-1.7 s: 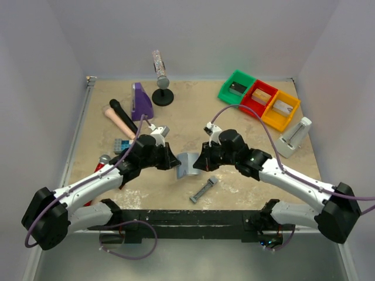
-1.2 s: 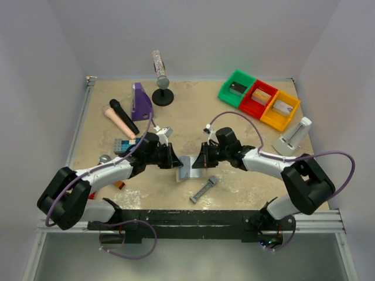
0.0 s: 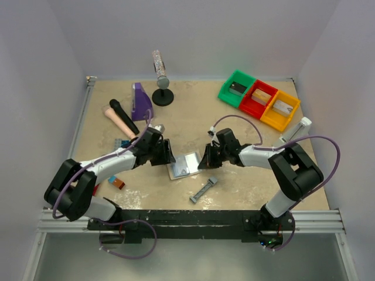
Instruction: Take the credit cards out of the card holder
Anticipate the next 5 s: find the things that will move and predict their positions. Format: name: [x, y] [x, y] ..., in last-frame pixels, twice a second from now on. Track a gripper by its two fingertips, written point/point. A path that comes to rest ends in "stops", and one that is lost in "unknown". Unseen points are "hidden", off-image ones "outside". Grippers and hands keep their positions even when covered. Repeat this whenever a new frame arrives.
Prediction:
beige card holder with blue sleeves: [185, 166] [185, 166] [186, 167] [187, 166] [188, 167] [188, 167] [189, 166] [189, 166] [189, 166] [190, 165] [192, 164]
robot's left gripper: [166, 162]/[175, 161] [171, 160]/[175, 159] [172, 166]/[175, 166] [173, 166]/[175, 165] [174, 165]/[176, 164] [174, 165]/[176, 164] [174, 165]/[176, 165] [175, 165]/[176, 164] [175, 164]/[176, 164] [176, 164]/[177, 164] [178, 165]/[179, 165]
robot's right gripper: [199, 167]/[199, 167] [197, 161]/[197, 161] [185, 163]/[185, 163] [188, 165]/[190, 165] [188, 166]/[190, 166] [186, 165]/[188, 166] [186, 165]/[188, 166] [185, 165]/[188, 166] [185, 163]/[187, 164] stops

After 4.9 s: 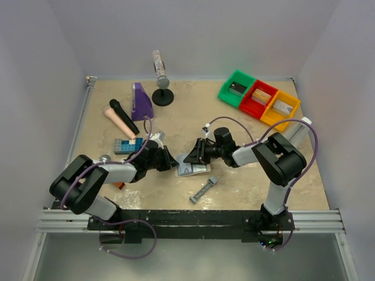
robot's right gripper: [183, 161]/[186, 163] [183, 162]/[185, 164] [183, 163]/[186, 165] [184, 164]/[186, 165] [184, 164]/[187, 165] [185, 164]/[188, 165] [188, 165]/[190, 166] [189, 165]/[191, 166] [191, 166]/[193, 166] stops

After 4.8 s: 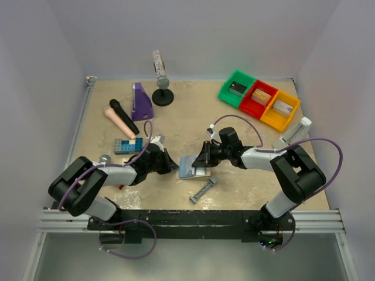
beige card holder with blue sleeves: [193, 166] [192, 165] [186, 168] [182, 169] stops
silver credit card: [190, 166] [192, 164] [197, 164] [201, 159] [199, 176] [197, 191] [196, 192] [195, 189] [190, 176] [173, 133] [166, 130]
robot's left gripper: [178, 167]/[178, 167] [177, 167]/[177, 167] [171, 169]/[171, 169] [159, 168]/[170, 166] [165, 156]/[174, 161] [182, 168]/[182, 178] [186, 177]/[186, 183] [188, 183]/[188, 184] [186, 174]/[186, 174] [166, 130]/[166, 130] [163, 126]/[163, 126]
robot's right gripper: [192, 165]/[193, 165] [194, 164]/[194, 164] [199, 165]/[199, 165] [205, 160]/[205, 160] [203, 177]/[203, 177] [202, 188]/[202, 188] [200, 191]/[200, 191] [199, 188]/[199, 188] [199, 185]/[203, 178] [216, 171]/[225, 164] [212, 173]/[219, 168]

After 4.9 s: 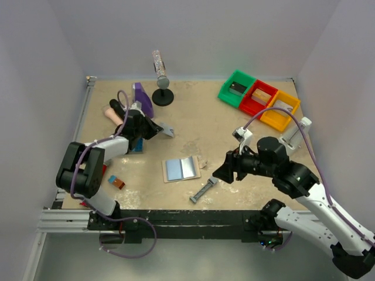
robot's left gripper: [162, 129]/[162, 129] [161, 124]/[161, 124] [158, 127]/[161, 124] [154, 125]/[157, 122] [156, 148]/[171, 142] [151, 169]/[166, 162] [156, 176]/[168, 171] [159, 178]/[170, 173] [161, 175]/[173, 170] [164, 172]/[175, 168] [168, 173]/[178, 169]
robot's right gripper: [213, 173]/[221, 167] [211, 174]/[218, 168] [210, 174]/[218, 168] [209, 174]/[217, 168] [200, 174]/[210, 169] [191, 170]/[202, 166] [197, 162]/[208, 160] [199, 164]/[208, 163] [202, 165]/[202, 165] [202, 169]/[202, 169] [202, 169]/[202, 169]

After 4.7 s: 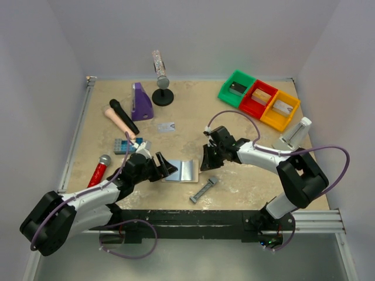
robot's left gripper: [166, 173]/[177, 168] [169, 173]/[179, 169] [173, 173]/[182, 170] [175, 174]/[184, 172] [176, 172]/[185, 170] [174, 172]/[183, 170] [160, 171]/[172, 168] [172, 167]/[173, 167] [175, 166]/[175, 166] stops
robot's right gripper: [202, 169]/[202, 169] [202, 169]/[202, 169] [201, 170]/[201, 170] [201, 170]/[201, 170] [201, 170]/[201, 170] [202, 170]/[202, 170] [209, 168]/[214, 168] [187, 163]/[191, 162] [181, 169]/[186, 170] stops

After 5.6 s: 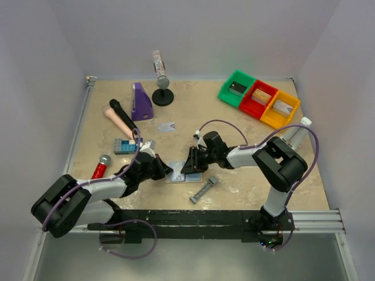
silver credit card: [178, 172] [178, 172] [179, 170] [180, 169] [181, 169] [182, 169] [182, 170] [183, 169] [185, 169] stops

